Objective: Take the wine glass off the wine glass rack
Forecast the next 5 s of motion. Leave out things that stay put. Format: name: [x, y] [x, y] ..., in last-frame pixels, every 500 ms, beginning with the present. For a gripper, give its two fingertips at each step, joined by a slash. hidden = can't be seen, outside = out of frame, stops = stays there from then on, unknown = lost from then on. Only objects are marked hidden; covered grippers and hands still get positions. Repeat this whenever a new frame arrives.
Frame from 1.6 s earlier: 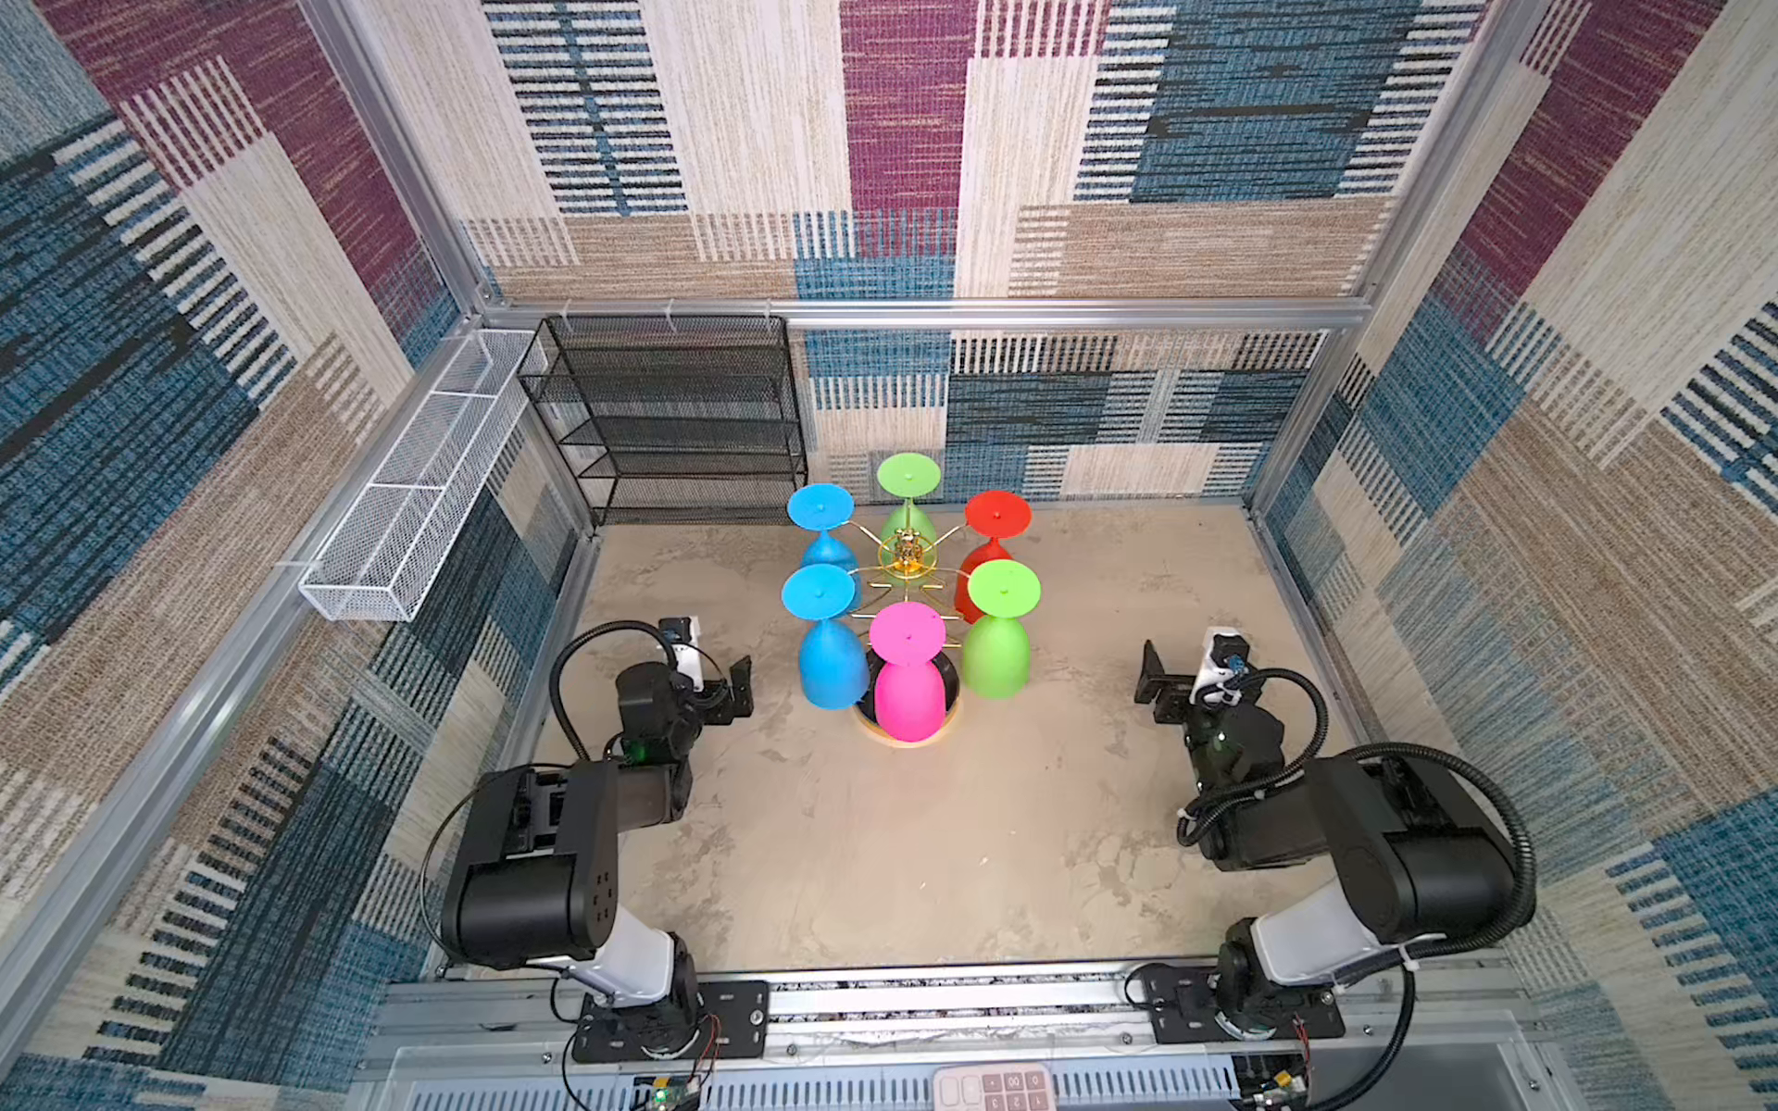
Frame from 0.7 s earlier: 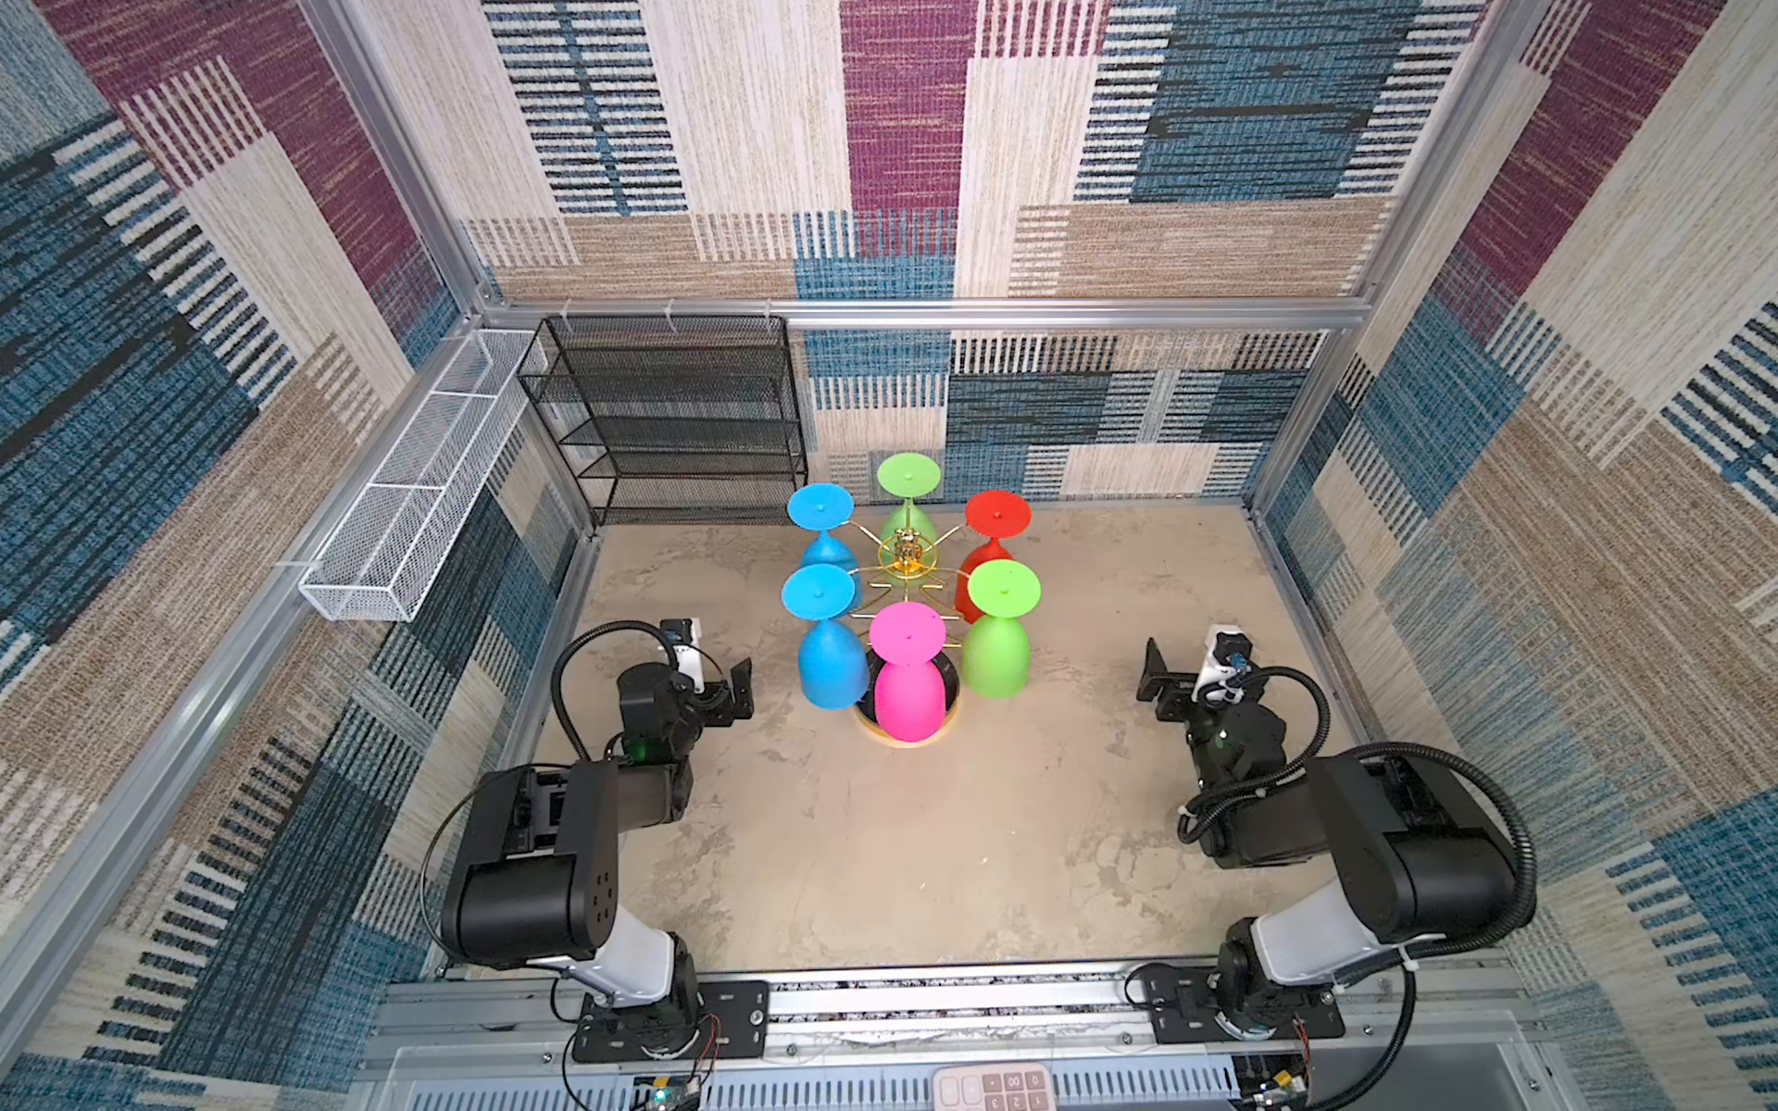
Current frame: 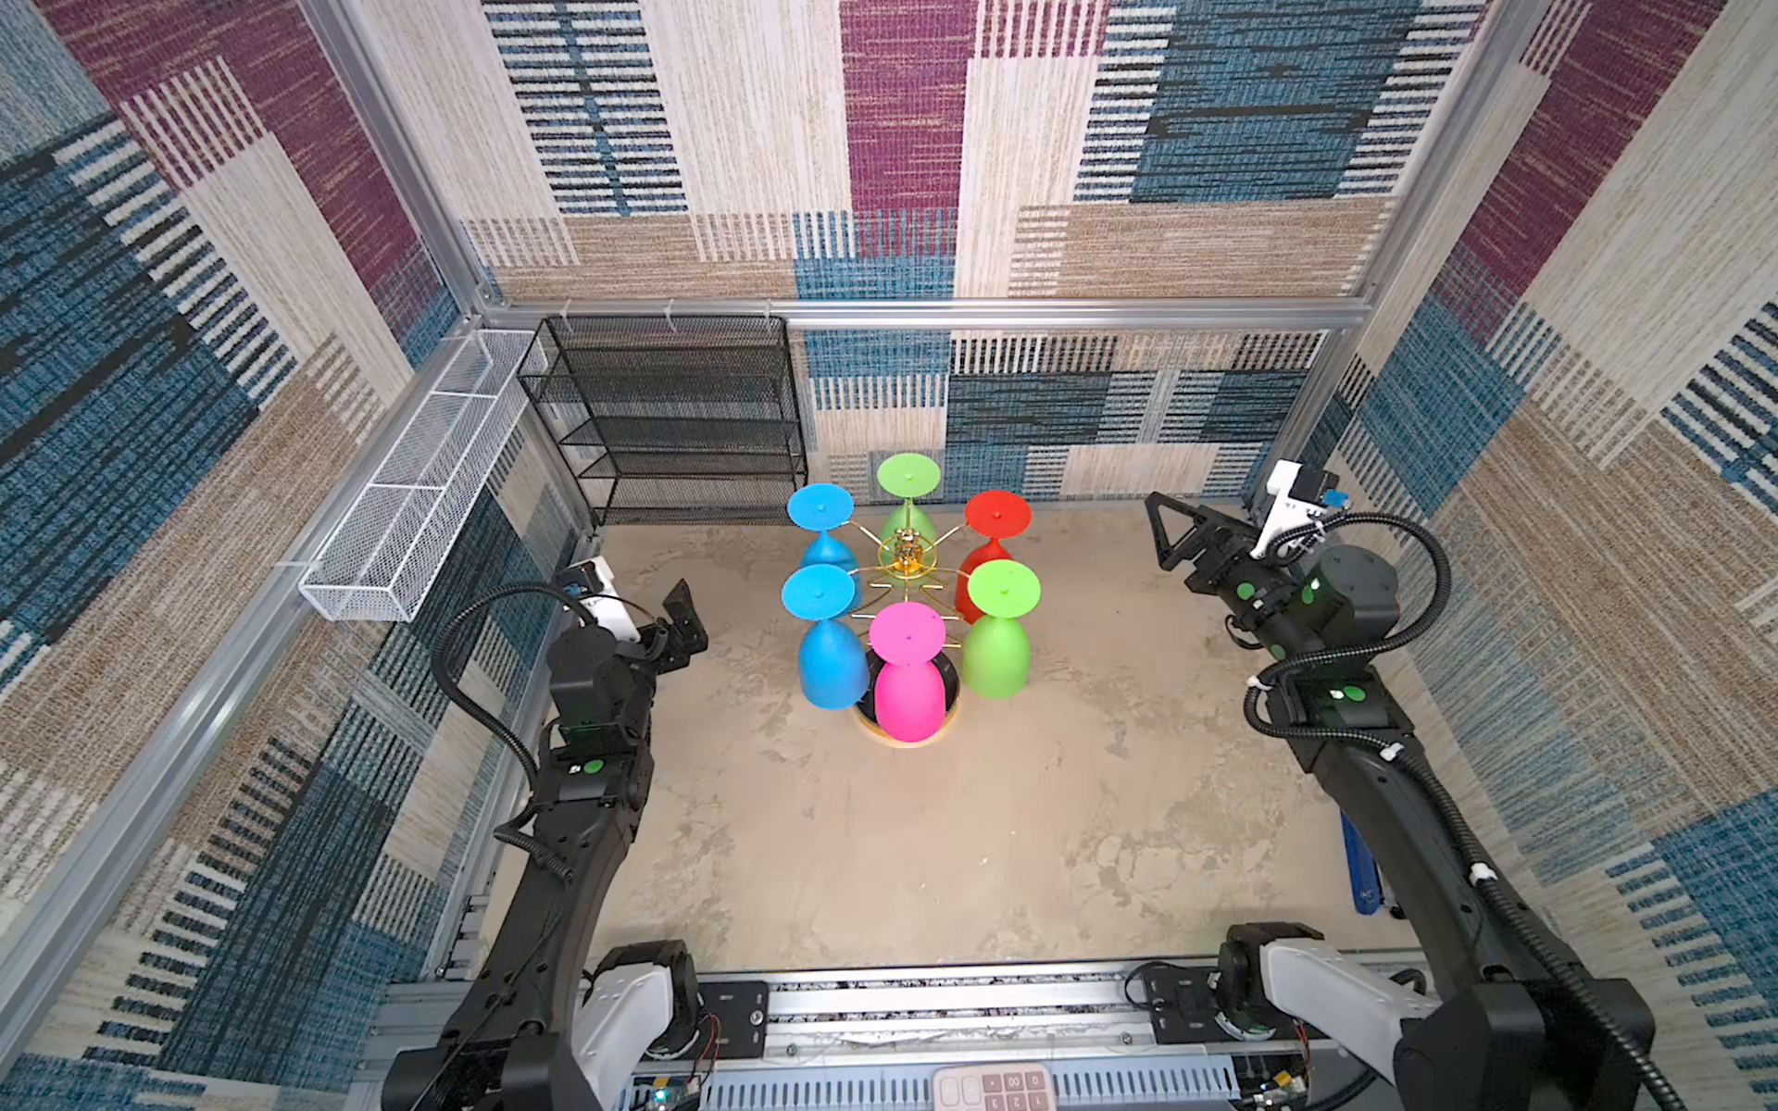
green plastic wine glass: [997, 636] [997, 636] [997, 636] [998, 633] [999, 619] [998, 611] [990, 612] [981, 610] [975, 601] [978, 594] [989, 589]
red plastic wine glass: [989, 564] [989, 564] [989, 564] [989, 563] [989, 558] [989, 555] [988, 554] [982, 550] [971, 542] stops
robot's right gripper: [1152, 498]/[1195, 512] [1115, 578]/[1137, 591] [1040, 592]/[1051, 603] [1024, 586]/[1029, 594] [1025, 585]/[1026, 588] [1025, 580]/[1025, 581] [1018, 572]/[1018, 574] [1003, 564]/[1003, 565] stops

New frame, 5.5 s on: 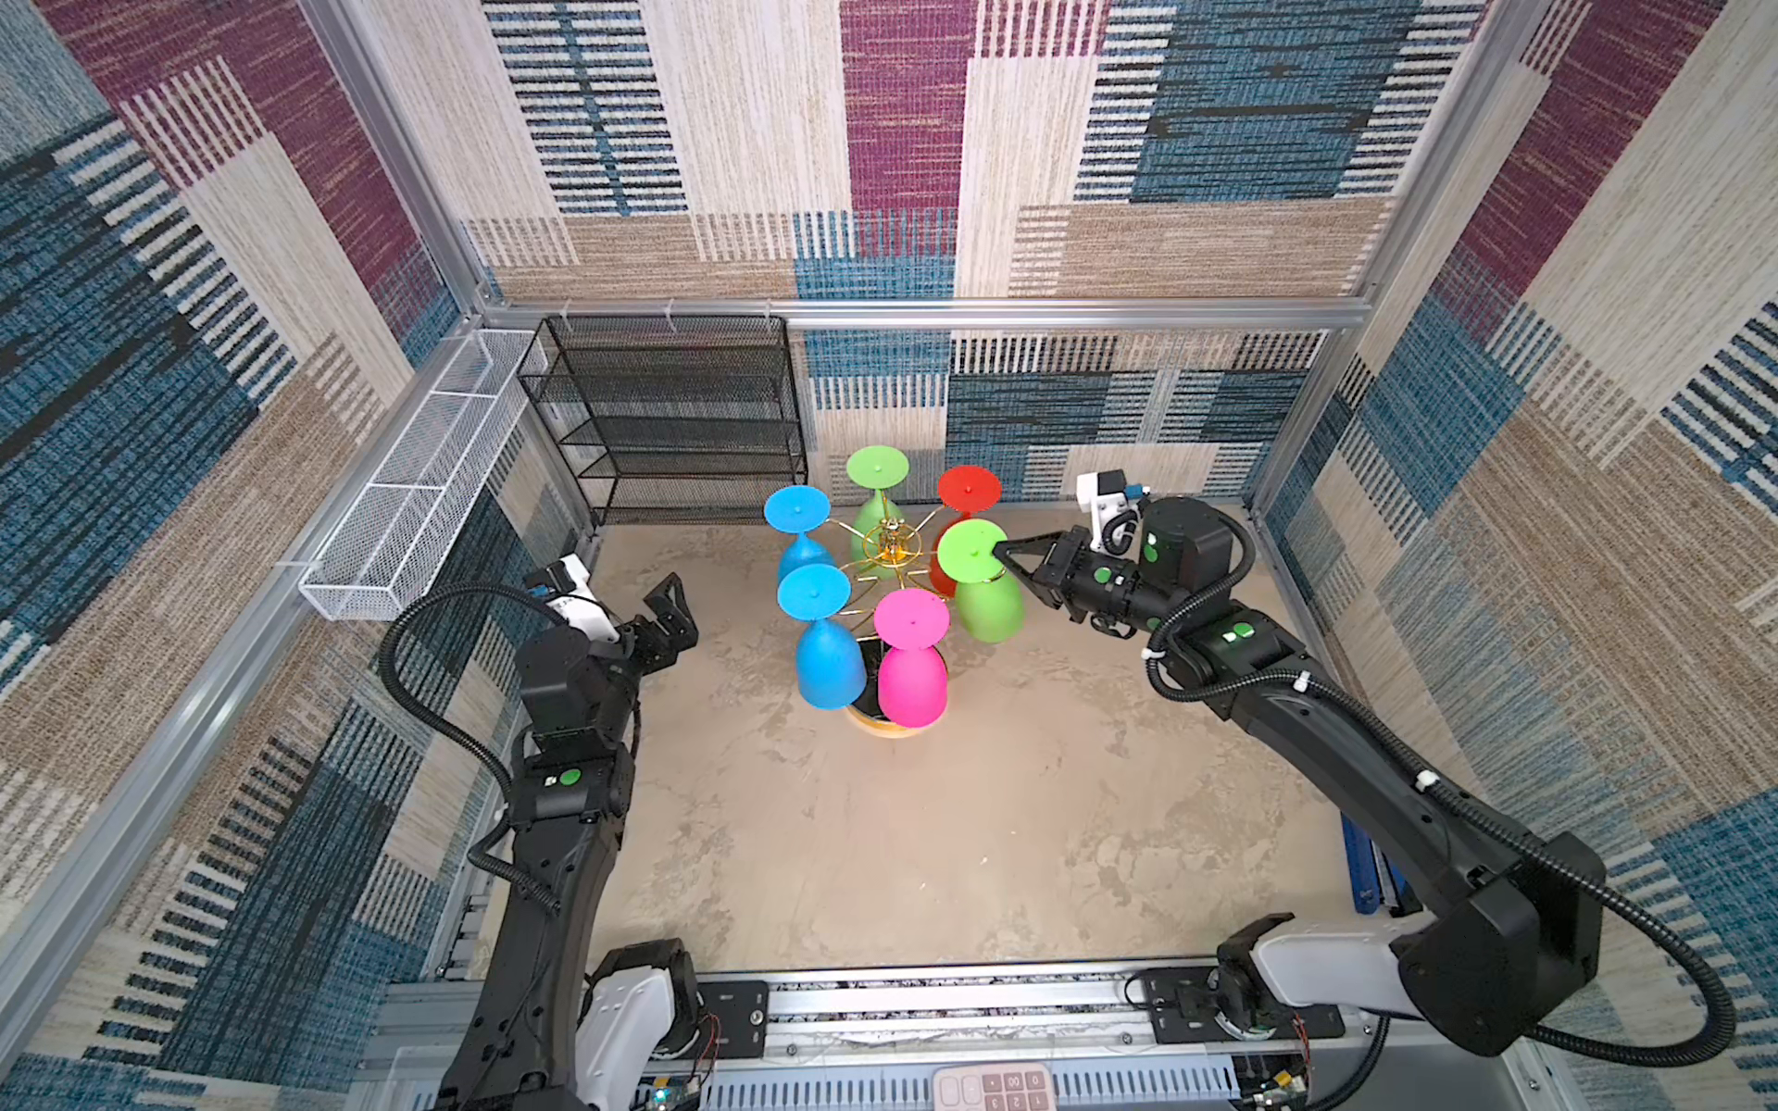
green plastic wine glass: [983, 586] [972, 589] [967, 592] [996, 605] [1039, 603] [1096, 528] [1036, 460] [975, 467] stops
robot's left gripper: [605, 606]/[674, 578] [604, 607]/[673, 579] [603, 608]/[673, 580] [603, 607]/[673, 579] [593, 598]/[658, 571] [740, 488]/[773, 494] [913, 473]/[926, 480] [959, 475]/[963, 477] [964, 469]/[964, 469] [956, 449]/[956, 449] [953, 447]/[953, 446]
robot's right gripper: [994, 550]/[995, 551] [978, 549]/[980, 551] [969, 553]/[971, 555] [986, 572]/[987, 574] [1064, 582]/[1065, 584] [1119, 511]/[1121, 513] [1044, 471]/[1046, 470] [989, 483]/[990, 482] [986, 488]/[1005, 468] [1027, 529]/[1093, 479] [968, 504]/[1030, 443]

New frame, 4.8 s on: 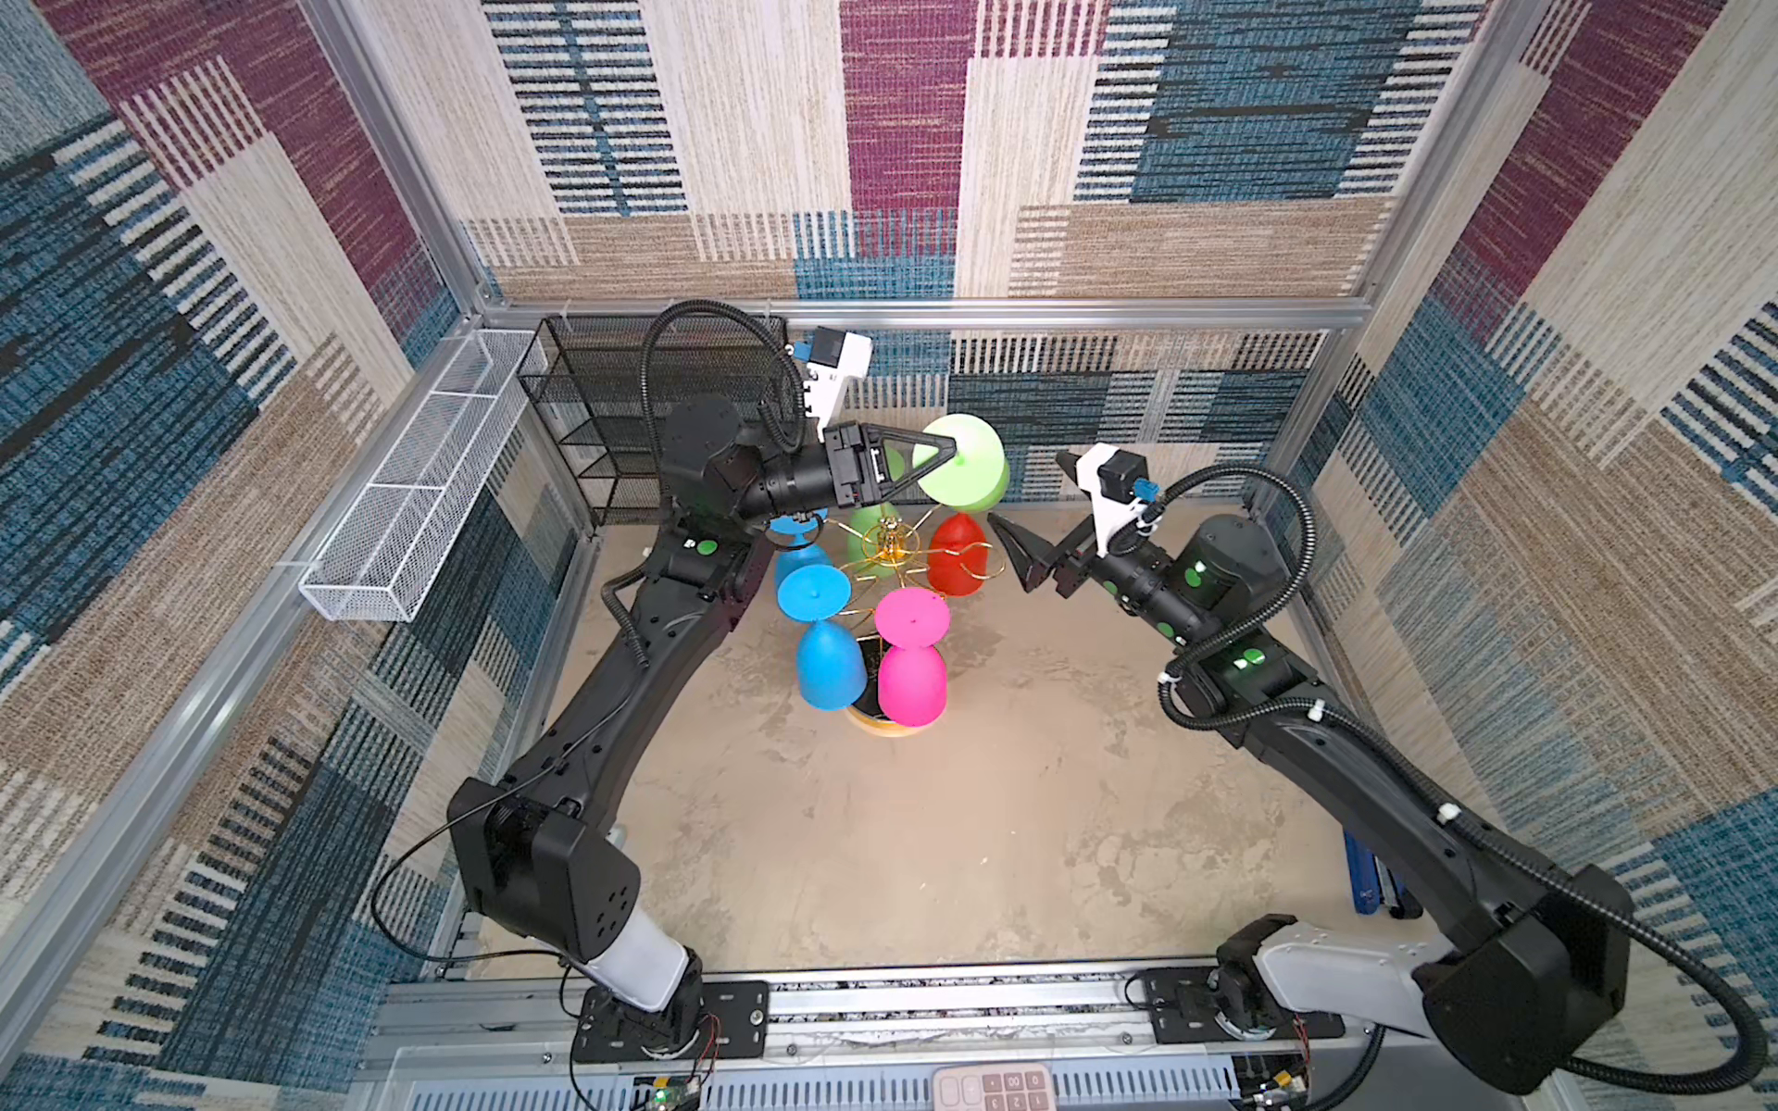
green plastic wine glass: [967, 467] [964, 467] [961, 467] [964, 462] [976, 451] [1011, 425] [1004, 460] [983, 482] [958, 502] stops
robot's left gripper: [954, 447]/[954, 447] [950, 445]/[950, 444] [944, 442]/[944, 442] [941, 438]/[941, 437] [928, 440]/[928, 432] [858, 432]/[879, 438] [854, 402]/[884, 438] [886, 403]/[909, 445] [904, 419]/[920, 456] [911, 429]/[921, 454] [910, 438]/[913, 445]
robot's right gripper: [990, 514]/[1055, 458] [943, 498]/[1000, 435] [924, 491]/[980, 425] [923, 490]/[967, 437] [934, 486]/[980, 438] [973, 473]/[1023, 431] [975, 512]/[1022, 476] [956, 524]/[998, 490] [932, 535]/[971, 502] [925, 544]/[963, 512] [927, 546]/[964, 516]

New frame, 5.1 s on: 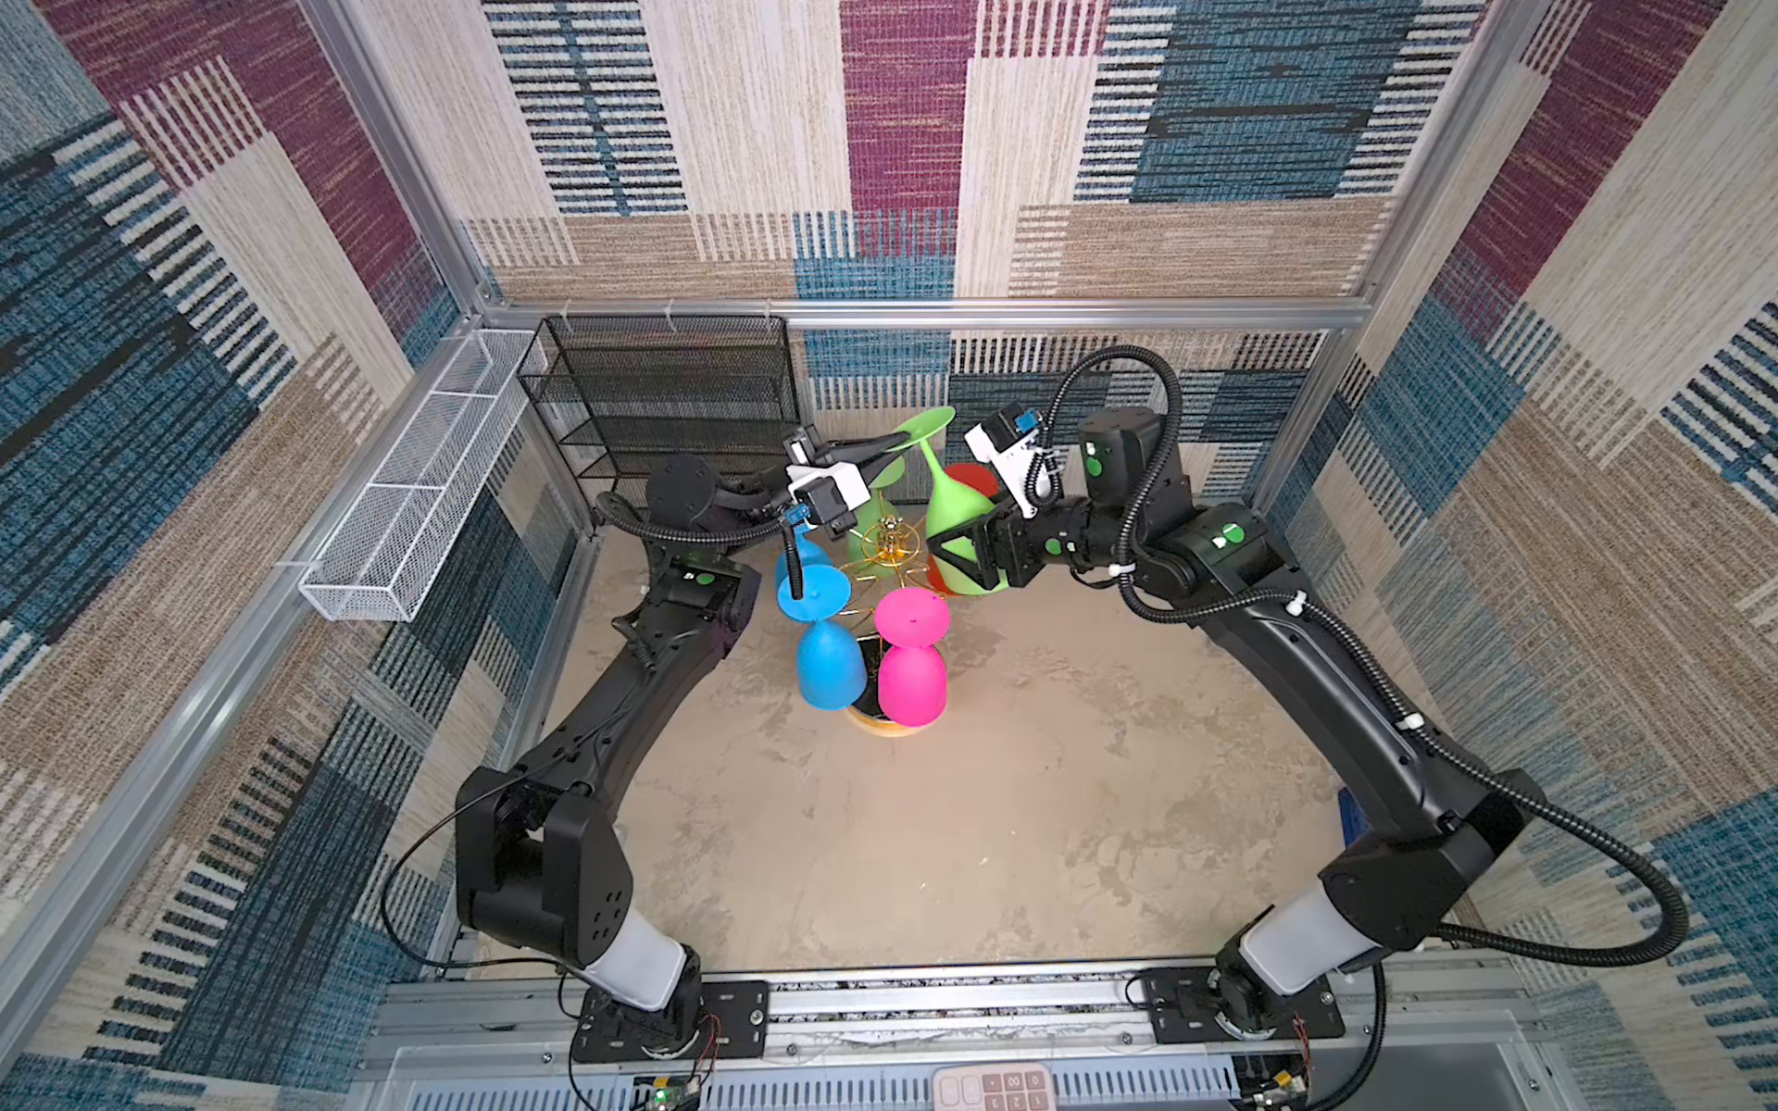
green plastic wine glass: [953, 511] [964, 503] [942, 469] [944, 483] [947, 486] [1044, 451] [1093, 483] [1074, 528] [1050, 544] [1044, 558] [1038, 570]
robot's left gripper: [910, 437]/[912, 443] [901, 429]/[902, 432] [856, 430]/[857, 432] [856, 449]/[858, 451] [864, 456]/[865, 457] [786, 433]/[829, 456] [666, 477]/[724, 487] [650, 549]/[708, 549] stops
robot's right gripper: [929, 545]/[967, 515] [940, 522]/[991, 487] [1042, 502]/[1086, 483] [1016, 506]/[1047, 499] [992, 486]/[995, 485] [1109, 412]/[1112, 412] [1141, 484]/[1145, 484] [1112, 527]/[1116, 526] [1074, 530]/[1077, 530] [1066, 545]/[1069, 545] [1062, 552]/[1073, 549]

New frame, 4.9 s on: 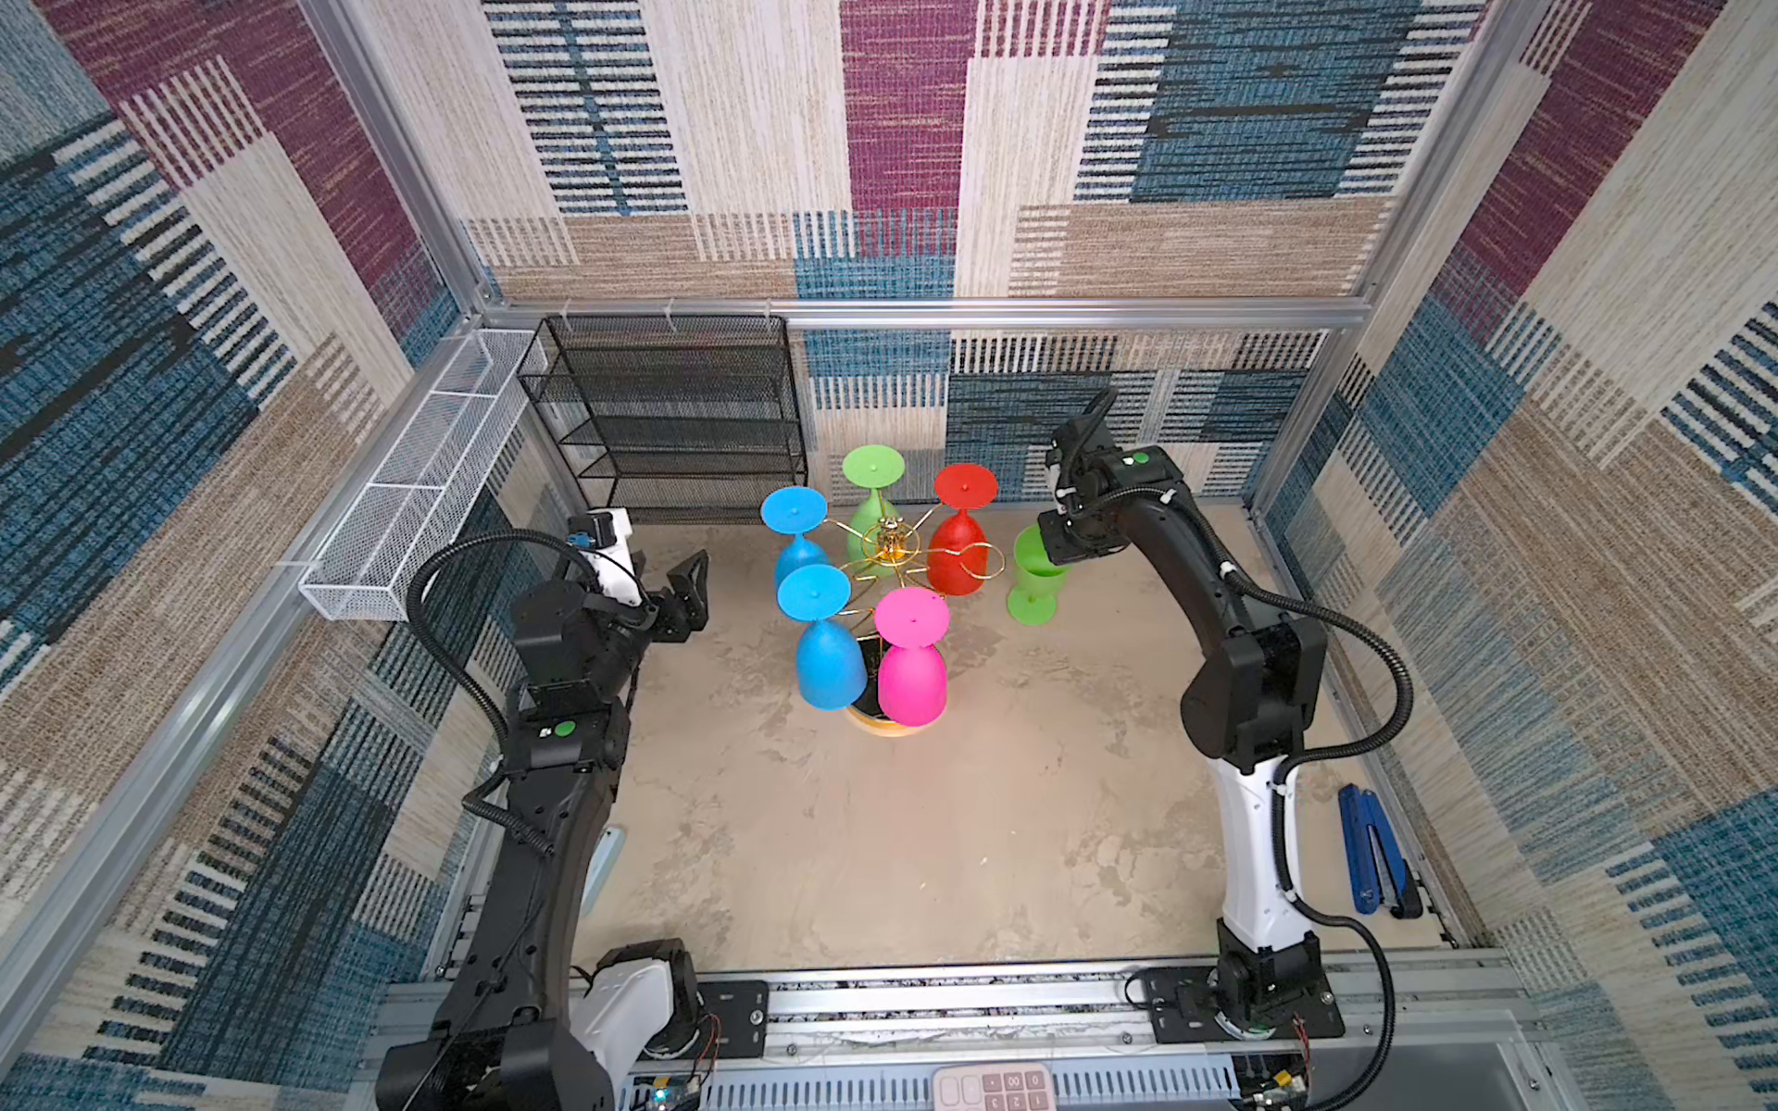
robot's right gripper: [1063, 551]/[1072, 549] [1047, 526]/[1079, 520] [1056, 454]/[1092, 459] [1006, 476]/[1026, 484] [977, 479]/[991, 487] [977, 479]/[983, 483] [977, 476]/[978, 477] [978, 469]/[979, 470] [964, 477]/[965, 478] [968, 494]/[969, 495] [995, 490]/[996, 491]

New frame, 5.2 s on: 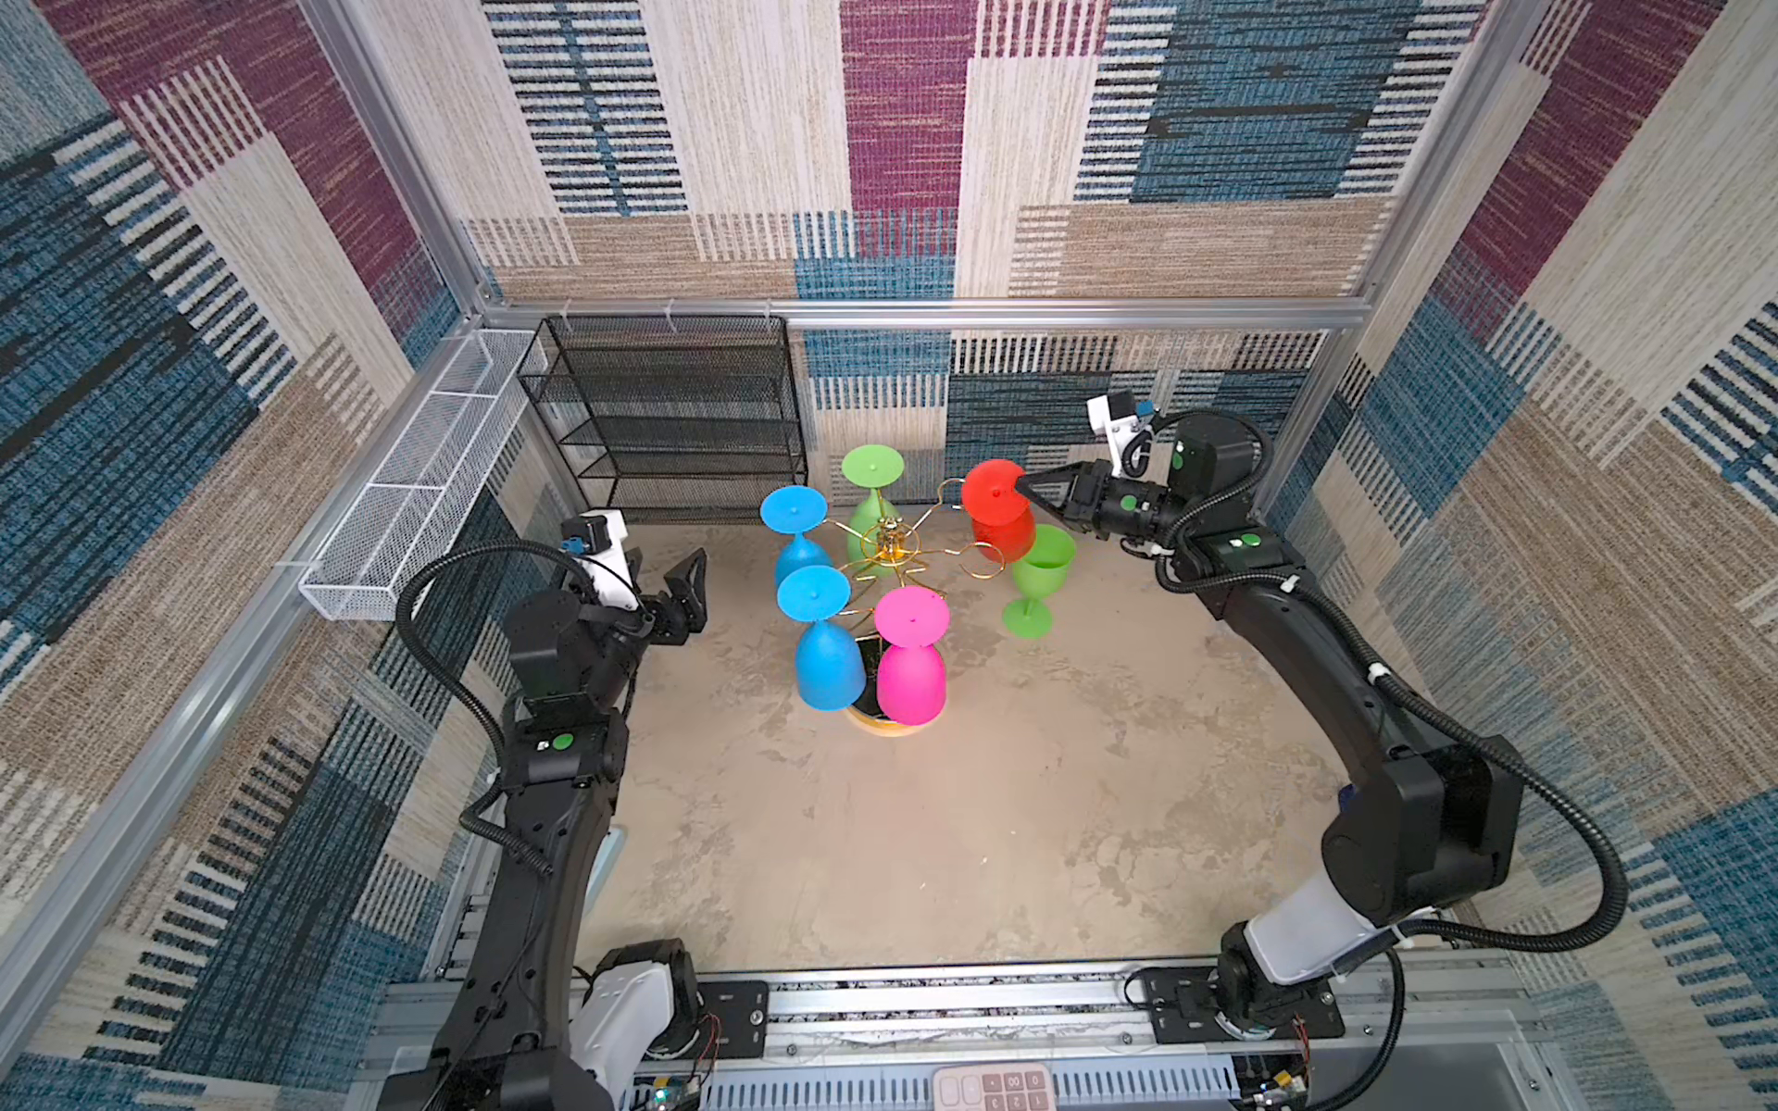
red plastic wine glass: [1000, 514] [1050, 461] [1047, 434] [1001, 452] [978, 467] [978, 466] [973, 464] stops
robot's left gripper: [640, 553]/[701, 553] [694, 514]/[735, 522] [881, 487]/[893, 503] [955, 486]/[962, 500] [967, 483]/[968, 487] [965, 469]/[966, 469] [961, 454]/[961, 454] [957, 452]/[957, 452] [954, 452]/[954, 452] stops
robot's right gripper: [1019, 482]/[1019, 483] [1068, 444]/[1069, 444] [1064, 435]/[1066, 434] [1022, 466]/[1023, 464] [998, 481]/[999, 479] [1004, 495]/[1029, 459] [1020, 535]/[1079, 474] [982, 510]/[1038, 443] [938, 485]/[990, 417] [927, 481]/[977, 417] [932, 481]/[972, 427]

